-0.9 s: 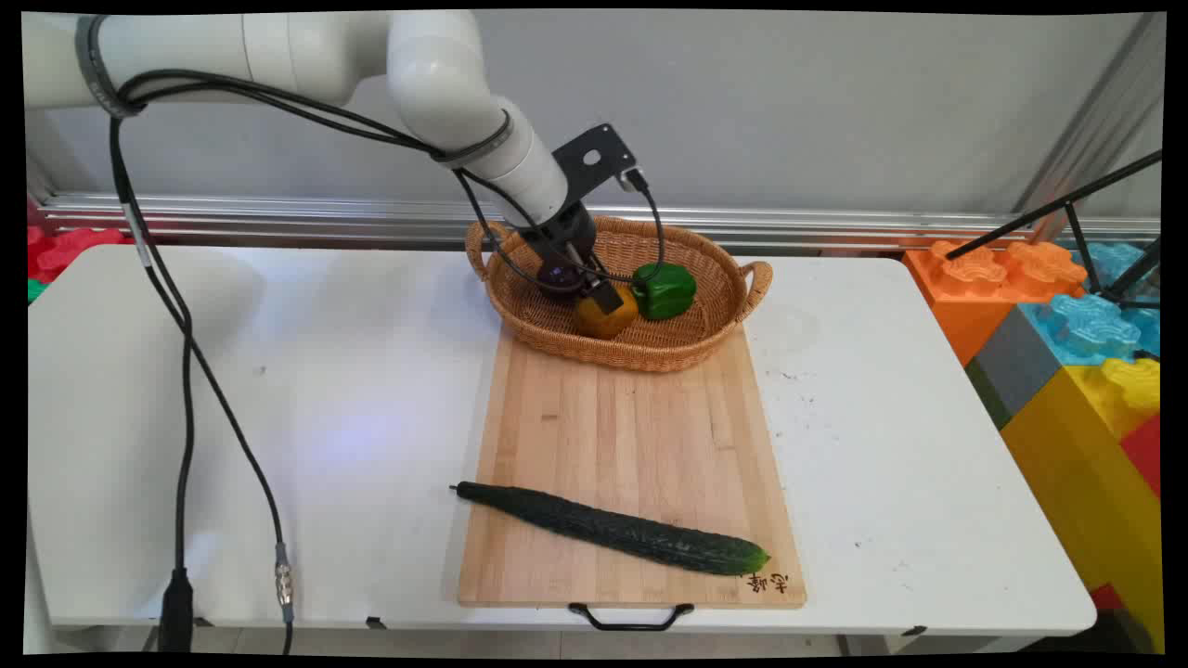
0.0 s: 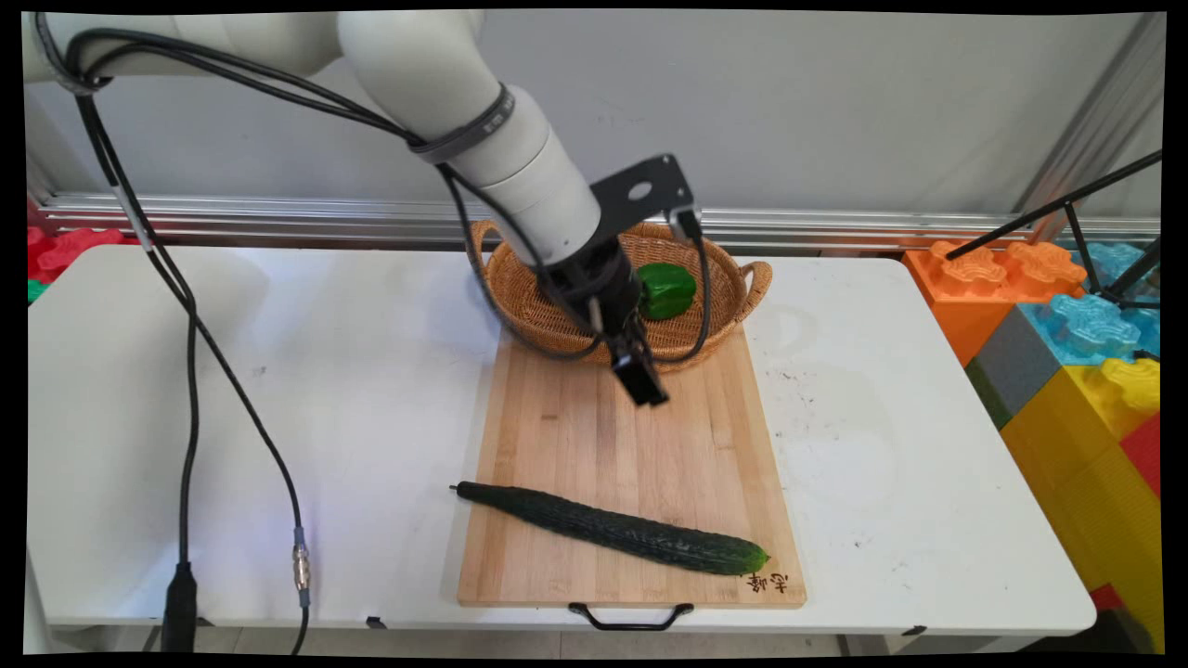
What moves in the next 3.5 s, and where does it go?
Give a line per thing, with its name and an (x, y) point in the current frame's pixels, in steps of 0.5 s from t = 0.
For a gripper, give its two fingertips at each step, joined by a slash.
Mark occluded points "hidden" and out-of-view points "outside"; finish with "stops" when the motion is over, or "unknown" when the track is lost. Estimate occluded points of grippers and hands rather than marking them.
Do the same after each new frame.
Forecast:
green cucumber: (620, 531) (620, 531) (620, 531) (634, 506) (658, 465) (680, 417) (688, 278) (659, 247)
robot gripper: (651, 403)/(640, 364) (613, 478)/(619, 407) (580, 531)/(595, 460) (581, 522)/(595, 464) (602, 478)/(613, 433) (623, 426)/(630, 395) (644, 292)/(642, 265) (629, 262)/(627, 236)

